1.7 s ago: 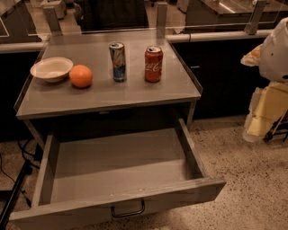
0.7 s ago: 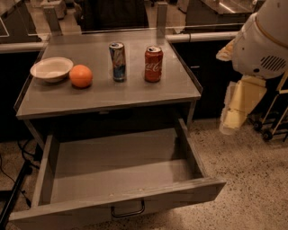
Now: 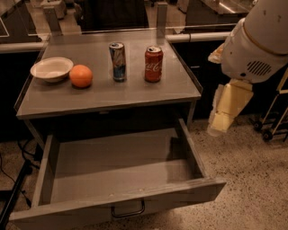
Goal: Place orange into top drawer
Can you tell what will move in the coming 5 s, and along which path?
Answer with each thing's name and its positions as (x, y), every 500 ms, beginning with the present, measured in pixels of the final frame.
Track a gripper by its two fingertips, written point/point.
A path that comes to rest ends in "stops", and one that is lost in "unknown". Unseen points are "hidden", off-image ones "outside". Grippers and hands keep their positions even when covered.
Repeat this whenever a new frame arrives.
robot gripper with yellow fingers: (215, 133)/(209, 59) (198, 129)/(196, 55) (181, 125)/(184, 52) (168, 118)/(171, 47) (158, 113)/(161, 45) (151, 108)/(152, 45) (144, 104)/(143, 44) (138, 99)/(137, 41) (137, 98)/(135, 40) (133, 93)/(128, 36) (125, 82)/(116, 26)

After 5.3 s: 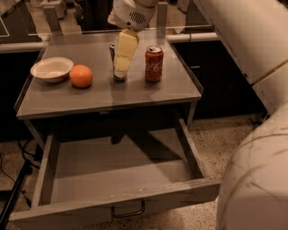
robot gripper with yellow fingers: (120, 75)/(109, 20) (106, 69)/(94, 20) (100, 66)/(88, 18) (88, 69)/(73, 23) (77, 72)/(61, 28) (76, 73)/(62, 30) (79, 84)/(70, 44) (77, 85)/(68, 47) (80, 89)/(72, 51) (82, 90)/(75, 57) (80, 88)/(76, 66)

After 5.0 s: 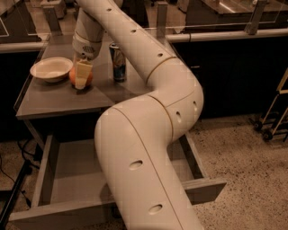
orange: (81, 76) (80, 76) (80, 76) (80, 77) (81, 78) (83, 80) (92, 88) (94, 98) (96, 102) (103, 119) (108, 136)
robot gripper with yellow fingers: (80, 88)/(76, 66) (79, 87)/(76, 66) (78, 86)/(75, 66) (78, 86)/(75, 67) (80, 88)/(77, 68) (82, 91)/(78, 68) (89, 100)/(87, 76) (90, 111)/(90, 86) (91, 115)/(92, 90) (98, 131)/(99, 107) (102, 147)/(104, 124)

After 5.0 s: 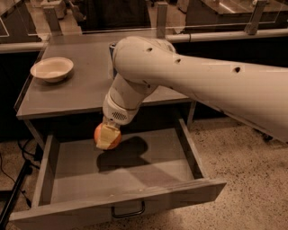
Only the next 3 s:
orange: (108, 136) (110, 145) (113, 150) (118, 157) (124, 165) stops
robot gripper with yellow fingers: (102, 147)/(104, 124) (105, 156)/(106, 134) (108, 161)/(110, 140) (113, 168)/(115, 147) (119, 175)/(121, 155) stops

